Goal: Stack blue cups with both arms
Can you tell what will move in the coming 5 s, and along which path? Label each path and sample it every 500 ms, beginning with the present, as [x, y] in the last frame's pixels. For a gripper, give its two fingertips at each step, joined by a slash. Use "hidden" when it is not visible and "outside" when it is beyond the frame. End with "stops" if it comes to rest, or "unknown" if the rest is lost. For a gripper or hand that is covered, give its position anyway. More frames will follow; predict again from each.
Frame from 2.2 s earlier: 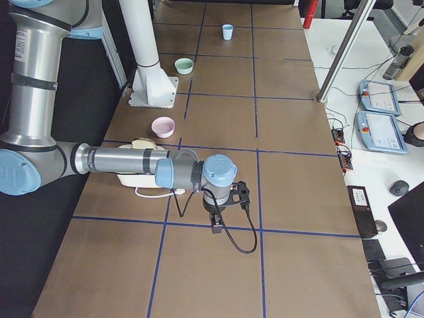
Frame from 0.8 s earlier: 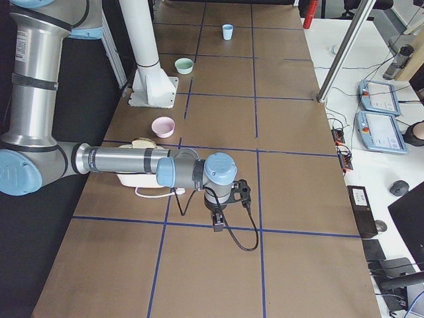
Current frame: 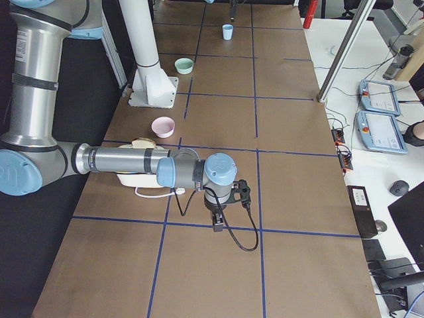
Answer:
light blue cup: [227, 32] [227, 32] [227, 32] [231, 33] [234, 35] [235, 42] [231, 61] [227, 80] [226, 87] stops
robot's left gripper: [230, 21]/[229, 26] [227, 26]/[226, 31] [226, 29]/[224, 33] [223, 33]/[223, 34] [224, 34]/[224, 34] [234, 40]/[234, 40] [231, 62]/[231, 62] [224, 79]/[224, 79] [223, 84]/[223, 84] [222, 81]/[223, 86] [226, 60]/[227, 67]

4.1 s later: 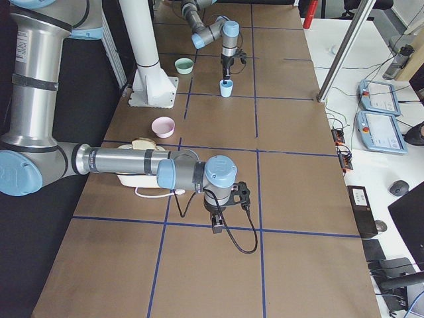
light blue cup: hidden hidden hidden hidden hidden hidden [228, 174] [228, 174] [228, 174] [228, 174] [233, 162]
robot's left gripper: [223, 84]/[223, 85] [223, 77]/[225, 84] [228, 53]/[228, 60] [237, 21]/[233, 27] outside/[229, 4] outside/[219, 1] stops
robot's right gripper: [212, 205]/[215, 228] [212, 205]/[215, 228] [212, 204]/[216, 227] [216, 201]/[219, 224] [221, 196]/[225, 219] [226, 180]/[229, 202] [229, 165]/[230, 184] [230, 170]/[230, 189] [227, 172]/[227, 190] [229, 177]/[229, 186] [231, 174]/[231, 174]

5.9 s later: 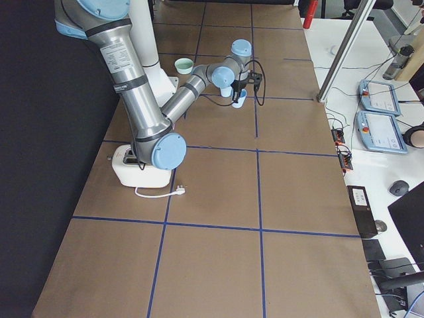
light blue cup: [239, 98] [231, 76] [229, 78] [227, 83] stops
robot's right gripper: [236, 102]/[236, 103] [227, 79]/[227, 79] [225, 79]/[224, 79] [223, 79]/[222, 82] [230, 75]/[226, 85] [249, 98]/[248, 111] [253, 142]/[258, 159] [232, 184]/[237, 206] [212, 205]/[214, 228] stops

